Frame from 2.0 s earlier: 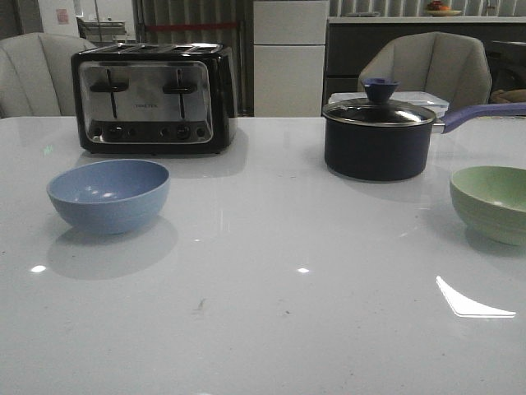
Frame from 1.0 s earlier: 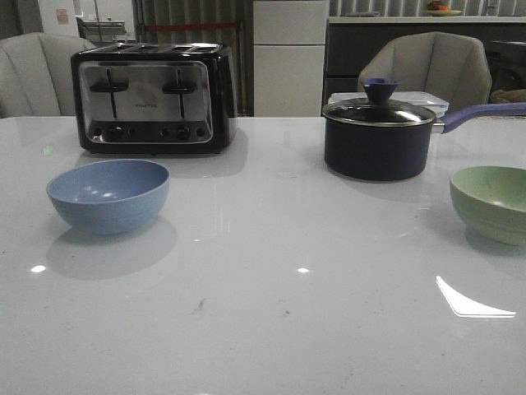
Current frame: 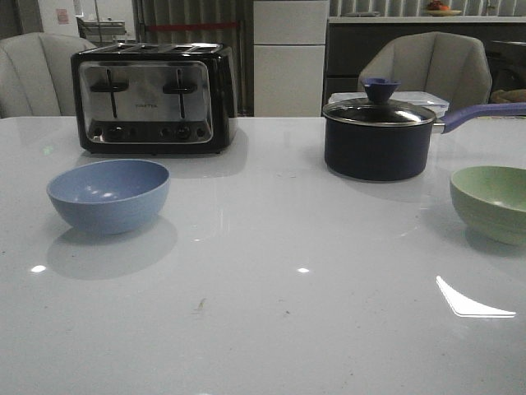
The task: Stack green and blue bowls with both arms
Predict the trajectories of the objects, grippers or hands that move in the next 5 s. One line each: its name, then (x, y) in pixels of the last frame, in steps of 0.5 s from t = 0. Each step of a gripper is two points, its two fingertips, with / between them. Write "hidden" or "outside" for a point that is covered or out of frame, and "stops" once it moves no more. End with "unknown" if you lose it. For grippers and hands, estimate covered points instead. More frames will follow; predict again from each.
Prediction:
green bowl: (510, 206) (510, 206) (510, 206) (510, 206) (510, 206) (507, 201) (466, 176) (349, 183) (281, 243) (263, 256) (262, 256)
robot's right gripper: outside outside outside outside outside outside (524, 168)/outside (352, 196)/(368, 194) (310, 244)/(327, 243) (293, 238)/(332, 235) (312, 133)/(353, 126)

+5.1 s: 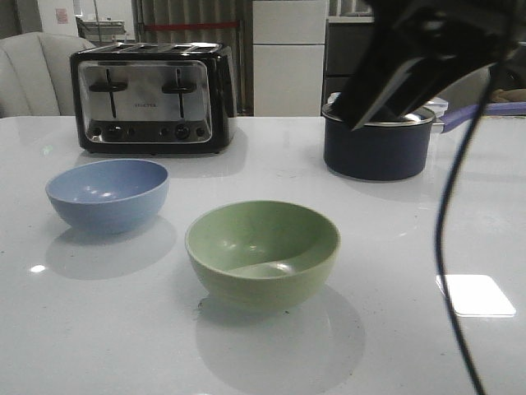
blue bowl: (108, 196) (108, 196) (108, 196) (108, 196) (110, 179) (111, 150) (186, 89) (250, 168) (263, 230) (263, 240) (263, 240)
robot's left gripper: outside outside outside (23, 181)/(71, 181) (52, 199)/(71, 199) (61, 175)/(71, 174) (129, 63)/(139, 62) (211, 149)/(220, 150) (214, 218)/(226, 221) (200, 158)/(233, 164) outside
robot's right gripper: (339, 125)/(380, 116) (522, 102)/outside outside stops

